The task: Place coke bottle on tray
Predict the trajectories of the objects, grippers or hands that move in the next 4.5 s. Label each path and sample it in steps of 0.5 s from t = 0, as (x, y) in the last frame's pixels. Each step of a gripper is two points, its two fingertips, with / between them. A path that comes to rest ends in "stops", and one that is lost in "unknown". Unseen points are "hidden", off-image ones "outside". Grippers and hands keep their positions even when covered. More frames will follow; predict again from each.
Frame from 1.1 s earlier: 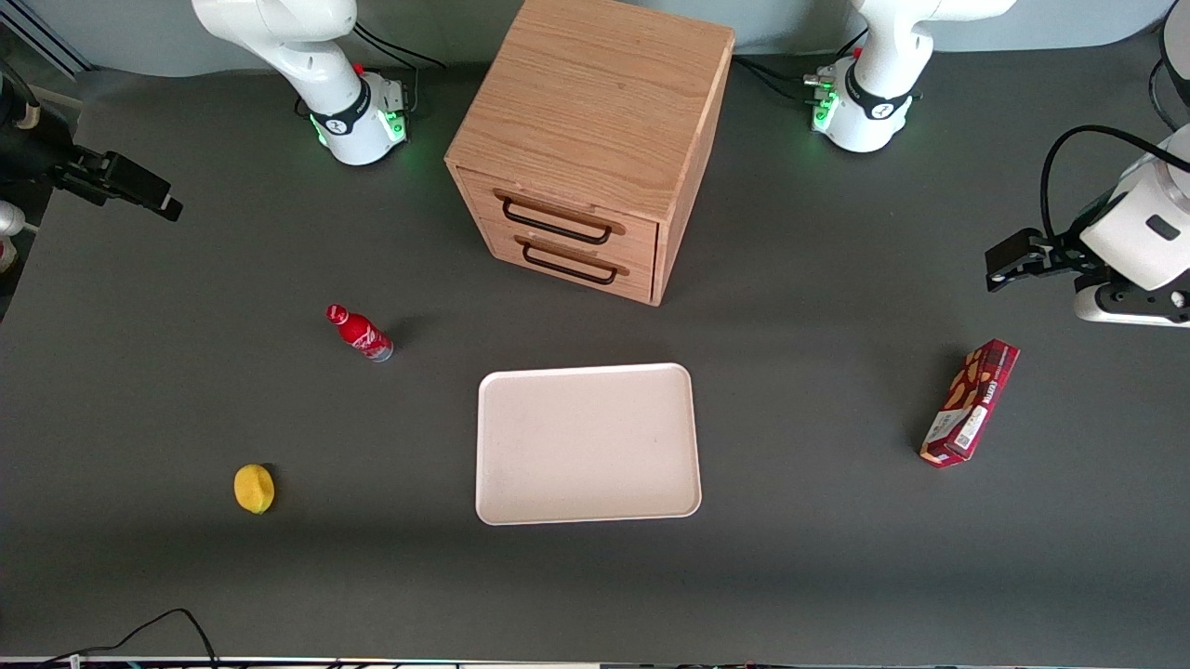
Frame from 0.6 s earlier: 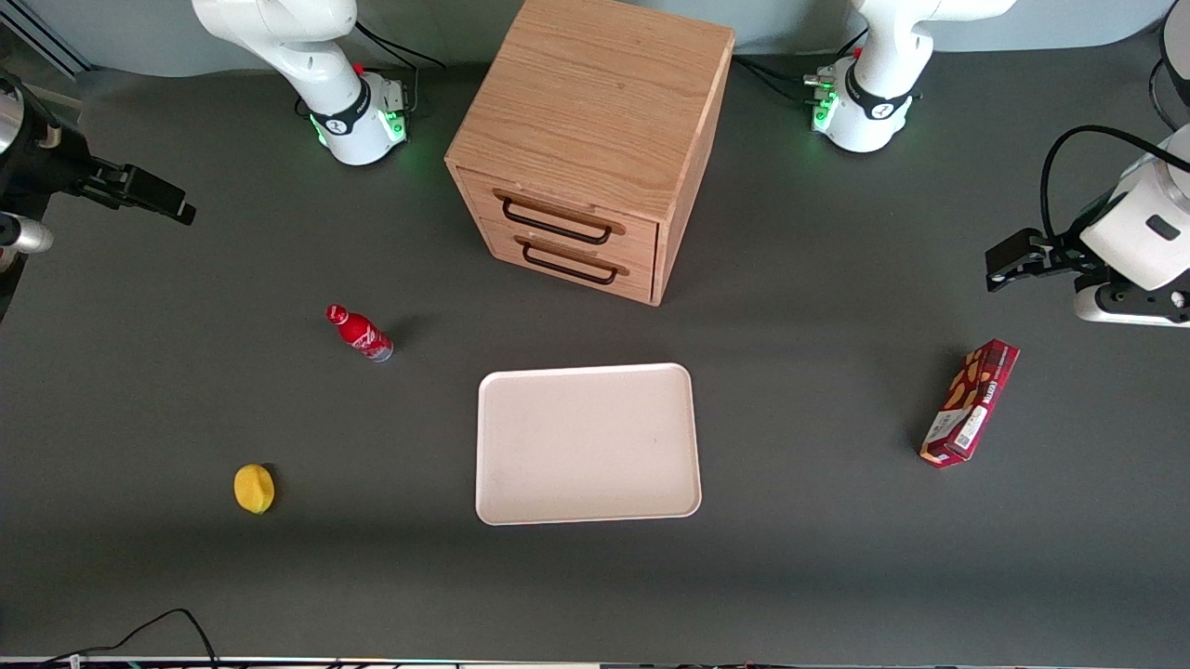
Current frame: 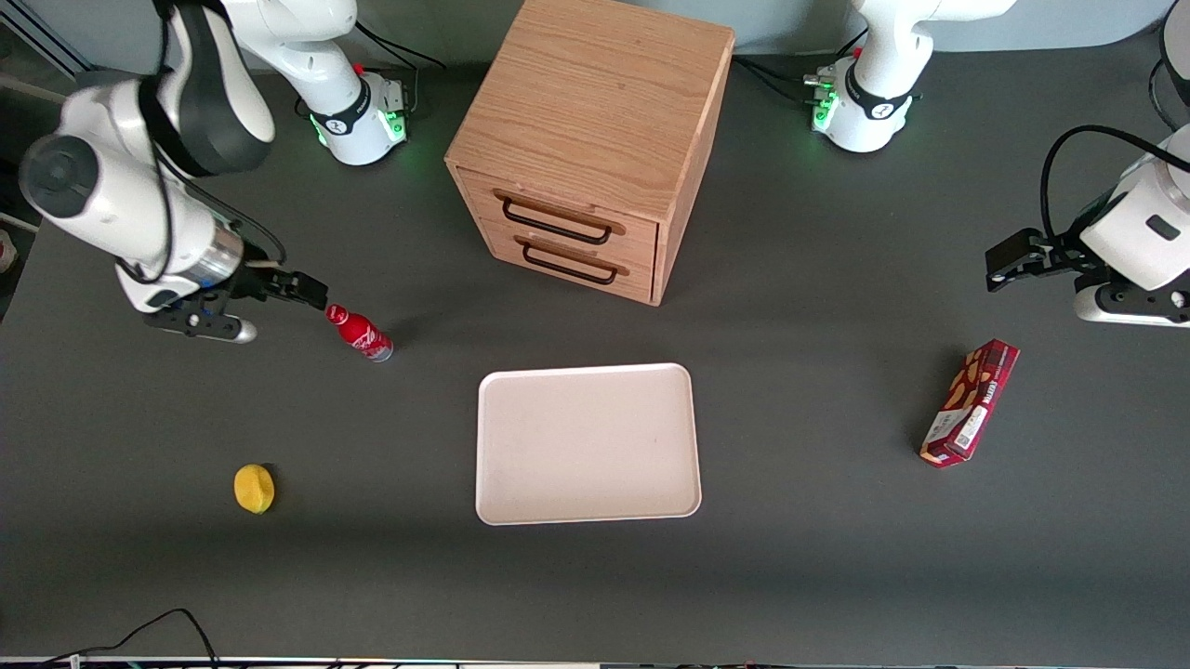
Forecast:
red coke bottle: (361, 334) (361, 334) (362, 334) (368, 333) (304, 315) (351, 362) (456, 439) (496, 477) stops
gripper: (269, 296)/(324, 304) (315, 325)/(362, 334) (333, 321)/(371, 328) (343, 319)/(359, 322) (267, 293)/(288, 297) (263, 328)/(285, 334) (447, 433)/(462, 445) (477, 464)/(491, 477) (418, 417)/(467, 453) (198, 245)/(272, 266)

